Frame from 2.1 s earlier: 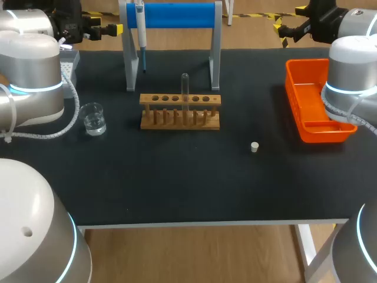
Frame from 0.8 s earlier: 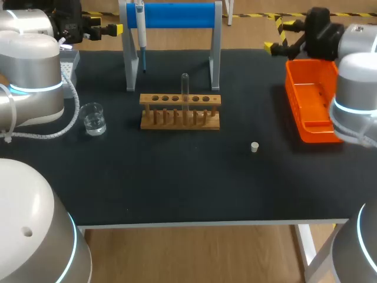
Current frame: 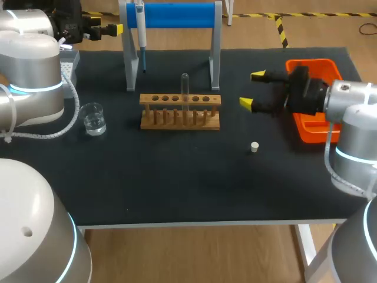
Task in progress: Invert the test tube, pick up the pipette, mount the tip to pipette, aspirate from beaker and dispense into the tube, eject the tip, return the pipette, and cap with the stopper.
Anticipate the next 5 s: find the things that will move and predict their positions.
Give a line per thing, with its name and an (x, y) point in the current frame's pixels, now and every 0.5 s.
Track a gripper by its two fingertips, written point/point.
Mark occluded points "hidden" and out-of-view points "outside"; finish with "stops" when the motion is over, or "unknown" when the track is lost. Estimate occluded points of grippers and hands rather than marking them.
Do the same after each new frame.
robot's left gripper: (102, 20)/(121, 26) (102, 20)/(121, 26) (103, 21)/(122, 27) (113, 50)/(132, 62) (121, 79)/(139, 95) (119, 83)/(138, 100) stops
robot's right gripper: (239, 98)/(249, 77) (227, 114)/(236, 91) (227, 114)/(235, 91) (227, 114)/(236, 91) (227, 114)/(236, 90) (227, 114)/(236, 90) (227, 114)/(236, 90) (217, 108)/(221, 84) (206, 102)/(207, 80) (194, 97)/(192, 77) (187, 97)/(183, 77)

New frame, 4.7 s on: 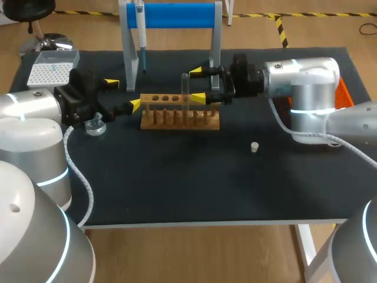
clear glass test tube: (185, 97) (185, 97) (185, 97) (185, 96) (185, 95) (185, 94) (185, 92) (185, 89) (185, 86) (186, 83) (189, 82)
robot's right gripper: (190, 96)/(187, 76) (185, 96)/(181, 78) (179, 96)/(176, 82) (177, 92)/(175, 84) (177, 89)/(176, 85) (176, 87)/(176, 83) (176, 85)/(176, 80) (176, 81)/(175, 77) (176, 77)/(176, 73) (177, 73)/(176, 69) (179, 69)/(179, 65)

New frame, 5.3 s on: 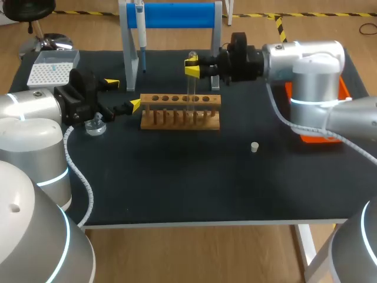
clear glass test tube: (191, 83) (196, 88) (200, 93) (202, 94) (204, 93) stops
robot's left gripper: (120, 84)/(139, 100) (120, 84)/(139, 100) (120, 84)/(139, 100) (120, 84)/(139, 100) (120, 84)/(139, 100) (120, 84)/(139, 100) (120, 84)/(139, 100) (121, 82)/(140, 99) (132, 78)/(146, 105) (134, 73)/(146, 102) (153, 73)/(162, 106)
robot's right gripper: (183, 69)/(182, 65) (183, 69)/(183, 65) (192, 72)/(191, 71) (192, 77)/(191, 79) (192, 69)/(192, 74) stops

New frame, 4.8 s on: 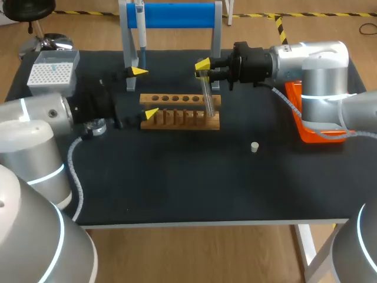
robot's left gripper: (148, 74)/(157, 107) (163, 72)/(169, 103) (175, 73)/(177, 99) (186, 79)/(185, 103) (199, 85)/(197, 108) (211, 85)/(207, 109) (215, 85)/(212, 105) (216, 89)/(214, 103) (215, 94)/(215, 100) stops
robot's right gripper: (193, 68)/(193, 74) (193, 68)/(193, 74) (193, 68)/(193, 74) (193, 68)/(193, 74) (193, 68)/(193, 74) (193, 68)/(193, 74) (193, 68)/(193, 74) (193, 68)/(193, 74) (193, 67)/(193, 73) (193, 59)/(193, 81) (194, 58)/(193, 83)

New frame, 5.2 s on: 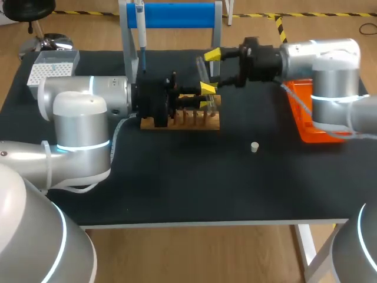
robot's right gripper: (202, 58)/(201, 80) (233, 74)/(232, 82) (232, 95)/(238, 90) (224, 108)/(235, 95) (215, 113)/(228, 97) (208, 117)/(221, 98) (206, 117)/(217, 98) (204, 116)/(216, 97) stops

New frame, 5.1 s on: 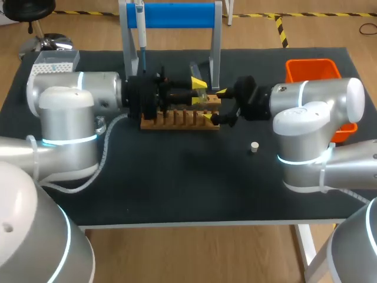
clear glass test tube: (199, 83) (190, 71) (192, 67) (192, 67) (188, 60) (191, 59) (191, 61) (190, 64) (189, 66) (188, 67) (186, 69)
robot's left gripper: (207, 88)/(207, 95) (197, 67)/(197, 75) (200, 56)/(201, 63) (199, 55)/(201, 62) (194, 43)/(195, 49) (196, 42)/(197, 47) (196, 45)/(198, 49) (194, 48)/(196, 52) (194, 50)/(196, 54) (192, 51)/(194, 56) (190, 54)/(192, 58)

